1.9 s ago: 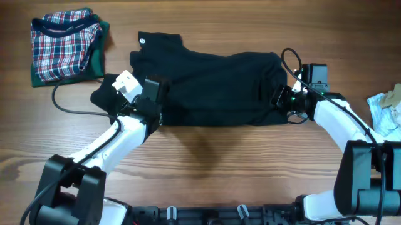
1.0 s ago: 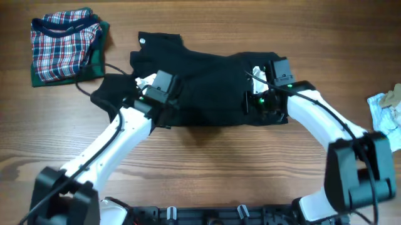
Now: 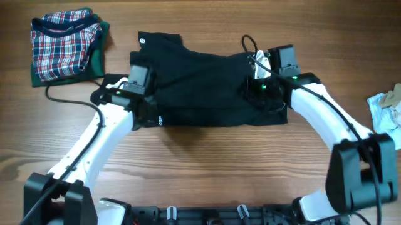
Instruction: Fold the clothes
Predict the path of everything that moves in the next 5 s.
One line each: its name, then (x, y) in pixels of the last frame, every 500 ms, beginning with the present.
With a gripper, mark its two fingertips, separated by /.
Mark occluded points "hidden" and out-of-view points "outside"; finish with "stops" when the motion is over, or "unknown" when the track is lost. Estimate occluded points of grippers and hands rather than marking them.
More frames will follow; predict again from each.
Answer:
robot's left gripper: (146, 112)/(146, 112) (139, 109)/(139, 109) (144, 98)/(144, 98) (128, 94)/(148, 77) (134, 145)/(148, 127) (124, 137)/(133, 121) (127, 128)/(127, 128) (126, 131)/(126, 131) (119, 142)/(119, 142) (135, 113)/(135, 113) (151, 98)/(151, 98)
robot's right gripper: (237, 91)/(238, 91) (233, 95)/(243, 95) (233, 96)/(244, 97) (258, 94)/(273, 99) (262, 109)/(276, 115) (261, 111)/(275, 118) (268, 122)/(281, 127) (277, 123)/(277, 123) (286, 125)/(291, 128) (283, 103)/(289, 105) (273, 106)/(273, 106)

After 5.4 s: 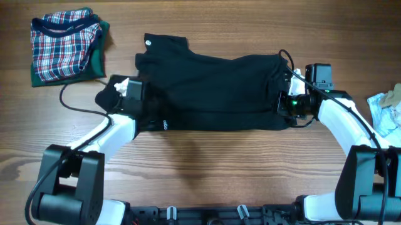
black shirt: (201, 92) (196, 97) (195, 98) (195, 98) (197, 104) (199, 113) (202, 117) stops
robot's left gripper: (149, 101)/(149, 101) (145, 127)/(145, 127) (145, 129)/(145, 129) (145, 129)/(145, 129) (144, 129)/(145, 128) (143, 137)/(143, 137) (137, 134)/(153, 123) (143, 49)/(167, 44) (143, 46)/(163, 46) (154, 50)/(165, 50) (155, 37)/(155, 37)
robot's right gripper: (273, 107)/(273, 107) (276, 121)/(277, 121) (277, 136)/(277, 136) (276, 105)/(276, 105) (279, 128)/(279, 128) (282, 145)/(282, 145) (275, 120)/(284, 123) (274, 73)/(292, 75) (274, 78)/(293, 79) (274, 79)/(293, 80) (272, 83)/(291, 86)

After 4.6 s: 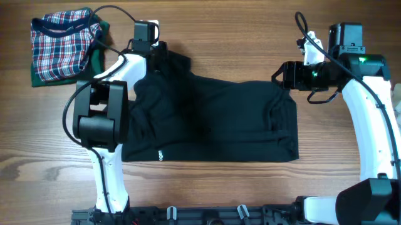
black shirt: (202, 119) (202, 117) (202, 117) (203, 117) (203, 120) (204, 125) (205, 128) (204, 133) (203, 133) stops
robot's left gripper: (160, 50)/(160, 50) (156, 37)/(156, 37) (163, 40)/(163, 40) (163, 42)/(163, 42) (162, 55)/(162, 55) (147, 87)/(148, 87) (150, 86)/(150, 86) (152, 109)/(153, 109) (131, 114)/(159, 105) (141, 98)/(167, 92) (170, 114)/(170, 114)
robot's right gripper: (274, 79)/(293, 80) (271, 83)/(289, 86) (276, 83)/(293, 88) (280, 86)/(286, 88) (288, 81)/(288, 81) (292, 93)/(292, 93) (285, 90)/(285, 90) (288, 116)/(288, 116) (287, 114)/(305, 122) (280, 118)/(296, 127) (287, 124)/(305, 134)

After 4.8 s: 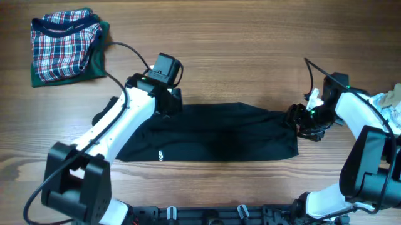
black shirt: (200, 133) (200, 133) (204, 129) (211, 126) (206, 127) (200, 128) (200, 128) (200, 128) (200, 128) (200, 128) (197, 129)
robot's left gripper: (169, 107)/(170, 107) (169, 116)/(169, 116) (170, 114)/(170, 114) (170, 113)/(171, 113) (171, 112)/(171, 112) (171, 111)/(171, 111) (151, 94)/(164, 91) (141, 109)/(162, 105) (139, 110)/(163, 105) (139, 110)/(164, 105) (106, 107)/(132, 96)
robot's right gripper: (282, 125)/(299, 134) (284, 125)/(298, 133) (271, 130)/(271, 130) (305, 112)/(305, 112) (245, 120)/(246, 120) (221, 116)/(233, 117) (244, 118)/(257, 118) (239, 125)/(251, 122) (239, 125)/(251, 121) (238, 128)/(245, 125) (224, 137)/(224, 136)

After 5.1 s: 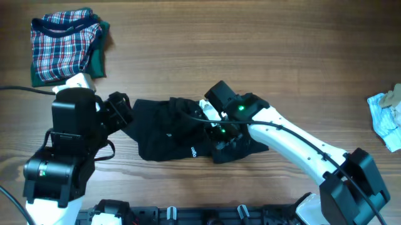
robot's left gripper: (100, 109)/(125, 96) (96, 110)/(122, 96) (98, 112)/(125, 98) (98, 112)/(125, 98) (98, 115)/(128, 99) (113, 124)/(143, 108) (122, 116)/(142, 106) (137, 121)/(145, 118) (142, 125)/(148, 123) (113, 116)/(129, 108) (144, 122)/(146, 122)
robot's right gripper: (213, 142)/(213, 142) (214, 116)/(227, 114) (217, 114)/(217, 114) (207, 95)/(208, 95) (224, 107)/(241, 108) (217, 89)/(241, 85) (232, 86)/(256, 84) stops

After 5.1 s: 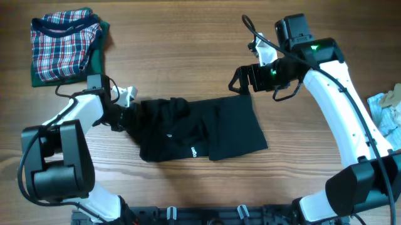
robot's left gripper: (146, 123)/(146, 123) (138, 110)/(139, 110) (134, 126)/(147, 122) (152, 126)/(152, 126) (129, 119)/(142, 115) (120, 141)/(137, 130) (129, 134)/(145, 125) (149, 127)/(149, 127) (137, 109)/(137, 109) (124, 103)/(124, 103) (213, 103)/(213, 103)
robot's right gripper: (231, 88)/(257, 84) (235, 101)/(259, 99) (234, 101)/(259, 99) (235, 102)/(259, 100) (234, 104)/(259, 103) (234, 104)/(259, 101) (234, 104)/(259, 100) (235, 106)/(260, 103) (233, 106)/(233, 106) (226, 122)/(226, 122) (227, 128)/(227, 128)

